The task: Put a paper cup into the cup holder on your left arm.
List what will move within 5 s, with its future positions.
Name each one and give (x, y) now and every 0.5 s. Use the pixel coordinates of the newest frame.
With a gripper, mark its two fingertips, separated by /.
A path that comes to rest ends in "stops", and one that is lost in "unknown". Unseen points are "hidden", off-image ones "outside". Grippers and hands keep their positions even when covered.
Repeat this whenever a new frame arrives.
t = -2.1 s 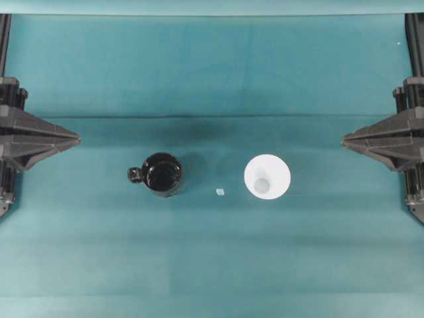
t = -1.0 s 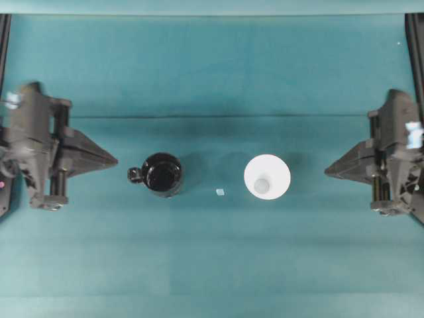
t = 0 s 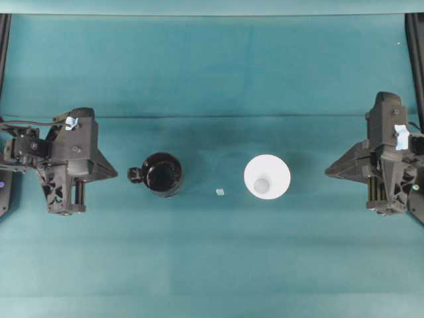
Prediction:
black cup holder with handle: (160, 174) (160, 174) (160, 174) (160, 174) (160, 175) (164, 174) (170, 173) (181, 169) (200, 165) (212, 168) (213, 175)
robot's left gripper: (115, 174)/(115, 175) (117, 158)/(118, 179) (123, 152)/(126, 191) (138, 156)/(141, 194) (140, 162)/(142, 187) (142, 170)/(143, 183) (146, 169)/(147, 182) (161, 163)/(161, 176) (182, 158)/(183, 171) (195, 161)/(196, 174) (196, 170)/(196, 183)

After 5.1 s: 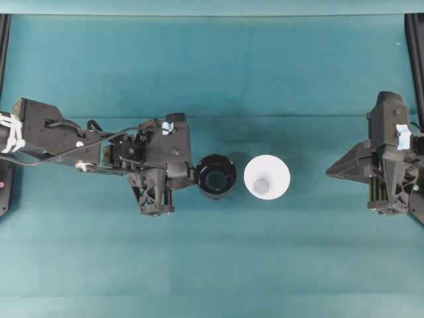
robot's left gripper: (195, 171)/(196, 184) (195, 169)/(196, 182) (197, 169)/(198, 182) (194, 168)/(195, 181) (197, 165)/(198, 179) (197, 157)/(198, 193) (193, 150)/(195, 191) (177, 149)/(177, 192) (154, 152)/(153, 195) (154, 154)/(153, 198) (154, 156)/(152, 200)
robot's right gripper: (332, 172)/(332, 172) (332, 172)/(332, 172) (332, 172)/(332, 172) (332, 172)/(332, 172) (332, 172)/(332, 172) (332, 171)/(332, 171) (312, 158)/(313, 151) (287, 173)/(297, 131) (265, 175)/(275, 134) (262, 178)/(273, 138) (264, 168)/(267, 155)

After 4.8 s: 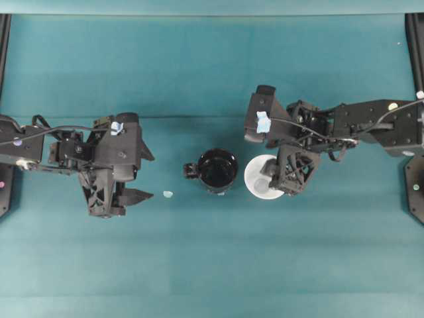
white paper cup: (267, 177) (270, 180) (279, 175) (245, 159) (228, 154) (219, 159) (217, 163) (217, 166) stops
robot's right gripper: (262, 175)/(271, 144) (266, 166)/(266, 165) (276, 158)/(276, 157) (245, 142)/(246, 141) (228, 137)/(229, 136) (217, 141)/(217, 140) (217, 145)/(218, 144) (218, 149)/(218, 148) (216, 156)/(220, 147) (211, 169)/(225, 133) (213, 168)/(226, 131)

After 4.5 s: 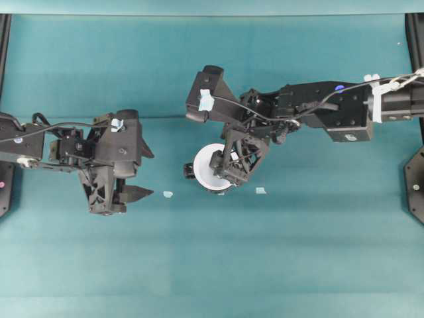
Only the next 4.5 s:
robot's right gripper: (211, 169)/(225, 133) (212, 168)/(226, 131) (231, 172)/(243, 133) (250, 164)/(260, 121) (253, 166)/(262, 123) (253, 167)/(262, 124) (253, 167)/(262, 124) (253, 168)/(262, 126) stops

